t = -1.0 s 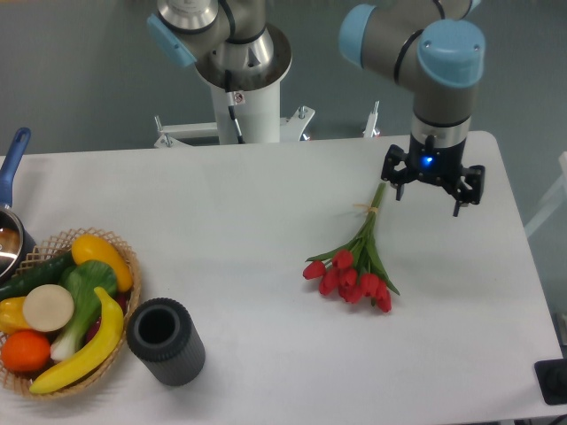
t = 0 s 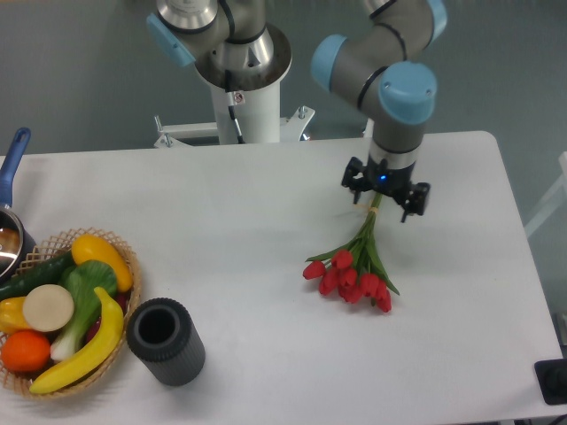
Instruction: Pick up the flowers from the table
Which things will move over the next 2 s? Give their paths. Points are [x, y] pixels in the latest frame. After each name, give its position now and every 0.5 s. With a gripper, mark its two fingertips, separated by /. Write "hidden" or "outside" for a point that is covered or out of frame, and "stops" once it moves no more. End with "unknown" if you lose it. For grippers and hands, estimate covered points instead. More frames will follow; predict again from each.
red tulip bouquet: [357, 258] [357, 258] [357, 258] [373, 257] [382, 257]
robot gripper: [355, 204]/[403, 221] [338, 220]/[383, 241] [340, 242]/[381, 259] [362, 239]/[387, 247] [375, 238]/[391, 241]

